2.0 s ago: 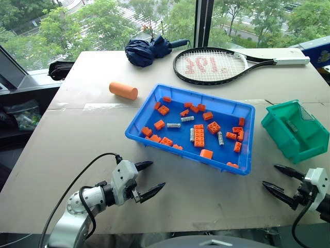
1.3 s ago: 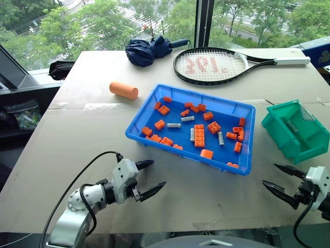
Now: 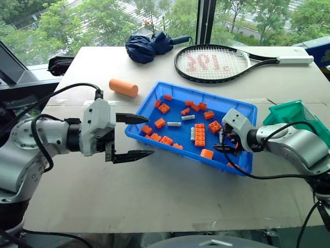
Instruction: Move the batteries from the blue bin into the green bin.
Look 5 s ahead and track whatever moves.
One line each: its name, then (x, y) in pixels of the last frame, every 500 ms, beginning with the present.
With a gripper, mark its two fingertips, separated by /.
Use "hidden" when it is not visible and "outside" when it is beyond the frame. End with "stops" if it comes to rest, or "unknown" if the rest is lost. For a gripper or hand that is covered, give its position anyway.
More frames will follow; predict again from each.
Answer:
silver battery: (221, 137) (221, 134) (291, 99) (298, 119) hidden hidden hidden hidden hidden hidden hidden
long orange brick: (200, 137) (201, 136) (199, 136) (197, 136) (195, 136) (197, 136) (197, 136) (198, 136) (199, 136) (202, 137) (207, 137)
left gripper: (150, 120)/(155, 151) (153, 117)/(157, 149) (185, 97)/(195, 128) (194, 105)/(202, 137) (158, 114)/(165, 141) (133, 121)/(142, 146) (135, 118)/(144, 144) (136, 117)/(145, 142) (139, 118)/(147, 144) (140, 119)/(148, 145) (141, 119)/(149, 146)
right gripper: (222, 132)/(213, 147) (221, 132)/(221, 136) (289, 98)/(287, 104) (288, 113)/(284, 120) (248, 101)/(234, 111) (189, 126)/(177, 139) (190, 127)/(180, 139) (192, 127)/(182, 139) (195, 129)/(187, 140) (200, 132)/(192, 143) (204, 133)/(196, 144)

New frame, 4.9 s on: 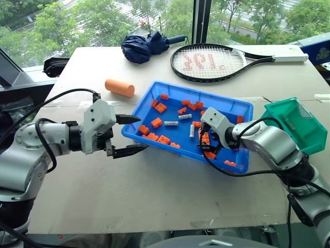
silver battery: (192, 131) (192, 131) (191, 131) (189, 127) (197, 118) (256, 124) hidden hidden hidden hidden hidden
silver battery: (185, 117) (185, 117) (184, 117) (184, 117) (187, 116) (185, 116) (182, 116) (185, 116) (182, 116) (191, 104) (250, 99)
long orange brick: (205, 137) (217, 136) (220, 136) stops
rounded orange brick: (209, 154) (214, 155) (215, 155) (215, 155) (218, 156) (216, 155) stops
left gripper: (141, 119)/(149, 146) (141, 119)/(149, 146) (140, 121)/(148, 147) (139, 119)/(147, 146) (144, 114)/(153, 141) (166, 106)/(172, 135) (162, 105)/(169, 133) (132, 111)/(142, 135) (126, 112)/(138, 135) (134, 105)/(147, 129) (160, 93)/(169, 120)
right gripper: (205, 134)/(197, 146) (200, 125)/(190, 138) (191, 128)/(181, 142) (189, 126)/(188, 130) (199, 118)/(197, 122) (256, 120)/(254, 125) (267, 97)/(257, 106) (196, 104)/(189, 116) (186, 111)/(182, 118) (193, 102)/(190, 108) (251, 100)/(247, 105)

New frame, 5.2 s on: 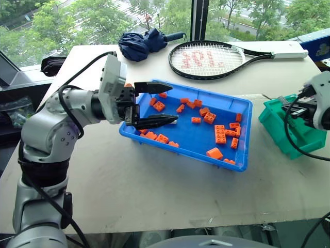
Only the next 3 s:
silver battery: (285, 102) (291, 119) (292, 129) (291, 129) (292, 130) (297, 132) (294, 131)
silver battery: (170, 122) (168, 122) (167, 122) (167, 122) (187, 114) (239, 94) (290, 116)
left gripper: (173, 88)/(179, 117) (157, 98)/(165, 124) (138, 109)/(147, 133) (120, 114)/(131, 138) (133, 108)/(144, 133) (186, 89)/(194, 117) (215, 88)/(222, 116)
right gripper: (285, 104)/(282, 108) (258, 97)/(249, 107) (220, 97)/(208, 110) (183, 112)/(177, 123) (189, 113)/(186, 118) (240, 94)/(237, 98) (291, 115)/(288, 118)

